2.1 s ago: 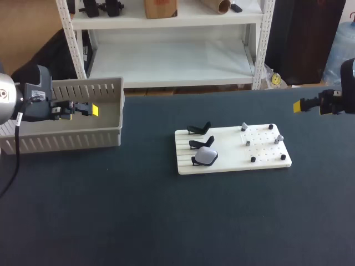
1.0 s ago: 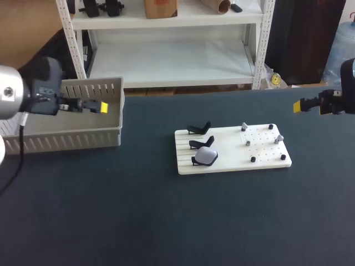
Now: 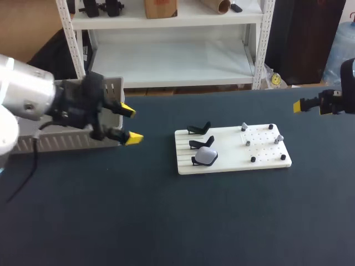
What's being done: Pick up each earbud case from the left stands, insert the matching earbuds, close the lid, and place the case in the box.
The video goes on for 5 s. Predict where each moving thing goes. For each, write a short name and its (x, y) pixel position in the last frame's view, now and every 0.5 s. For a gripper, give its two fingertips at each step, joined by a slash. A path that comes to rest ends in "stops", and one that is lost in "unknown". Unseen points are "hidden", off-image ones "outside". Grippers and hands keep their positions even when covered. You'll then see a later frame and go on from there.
robot's left gripper: (135, 115)/(142, 138) (167, 133)/(177, 158) (179, 140)/(190, 165) (179, 140)/(190, 165) (187, 144)/(194, 169) (191, 147)/(196, 166) (193, 150)/(197, 164) (198, 151)/(201, 163) (201, 152)/(204, 162) (204, 153)/(206, 163) (205, 155)/(206, 162)

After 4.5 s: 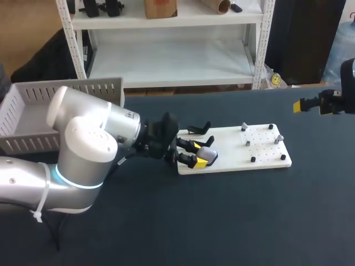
lavender earbud case: (206, 155) (206, 154) (206, 150) (206, 141) (205, 131) (213, 126) (222, 125) (224, 128) (219, 123) (214, 118) (213, 116)
robot's left gripper: (204, 153)/(206, 163) (205, 155)/(206, 162) (203, 153)/(204, 159) (200, 137)/(201, 142) (200, 130)/(202, 136) (212, 128)/(213, 134) (223, 128)/(225, 134) (223, 130)/(224, 137) (221, 133)/(222, 139) (215, 122)/(216, 128) (215, 116)/(216, 122)
robot's right gripper: (296, 109)/(320, 111) (296, 109)/(320, 111) (296, 109)/(320, 111) (296, 109)/(320, 111) (284, 116)/(307, 115) (251, 135)/(274, 131) (240, 139)/(264, 134) (236, 133)/(259, 129) (246, 125)/(269, 120) (272, 134)/(297, 126) (284, 144)/(311, 136)

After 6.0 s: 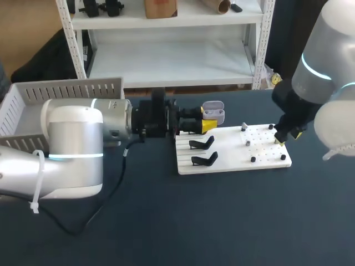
lavender earbud: hidden hidden hidden hidden hidden (279, 136) (272, 130) (275, 125) (276, 126) (263, 120) (244, 113)
robot's right gripper: (282, 143)/(294, 137) (280, 147)/(291, 140) (278, 146)/(288, 141) (277, 144)/(287, 139) (280, 143)/(284, 140) (281, 136)/(285, 134) (268, 131)/(275, 128) (271, 124)/(278, 122) (272, 125)/(278, 123) (259, 118)/(267, 117) (243, 112)/(251, 114)

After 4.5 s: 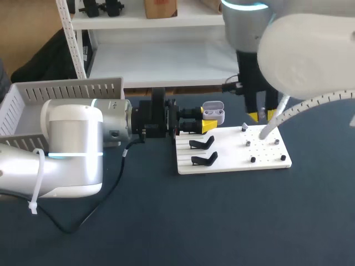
lavender earbud: (263, 120) (244, 113) (224, 103) (217, 107) (217, 111) (217, 112) stops
robot's right gripper: (259, 118)/(267, 117) (243, 112)/(251, 114) (223, 100)/(230, 102) (216, 103)/(223, 106) (218, 109)/(224, 111) (217, 110)/(223, 112) (215, 109)/(221, 112) (217, 110)/(223, 112) (217, 113)/(223, 115) stops

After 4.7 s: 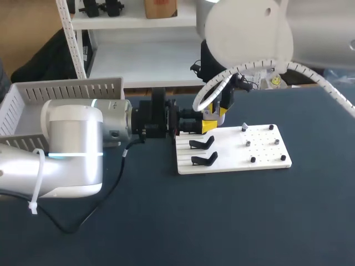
robot's right gripper: (216, 113)/(222, 115) (214, 111)/(224, 116) (212, 104)/(225, 109) (222, 100)/(242, 102) (241, 102)/(266, 105) (237, 105)/(275, 110) (246, 102)/(281, 114) (248, 115)/(263, 119) (238, 121)/(251, 125) (241, 124)/(253, 129) (239, 126)/(251, 132)

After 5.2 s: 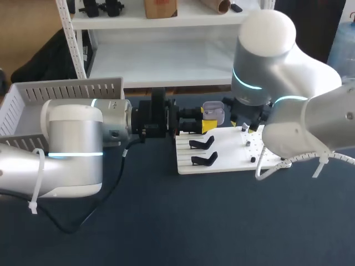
lavender earbud: (245, 126) (245, 126) (245, 126) (245, 126) (247, 123) (252, 115) (258, 107) (260, 95) (251, 91) (235, 100) (231, 101)
robot's right gripper: (239, 126)/(250, 131) (239, 125)/(250, 130) (240, 126)/(249, 131) (240, 128)/(250, 132) (244, 130)/(248, 132) (242, 127)/(247, 129) (256, 113)/(261, 115) (258, 93)/(265, 93) (246, 89)/(253, 88) (231, 101)/(238, 99) (227, 100)/(234, 98)

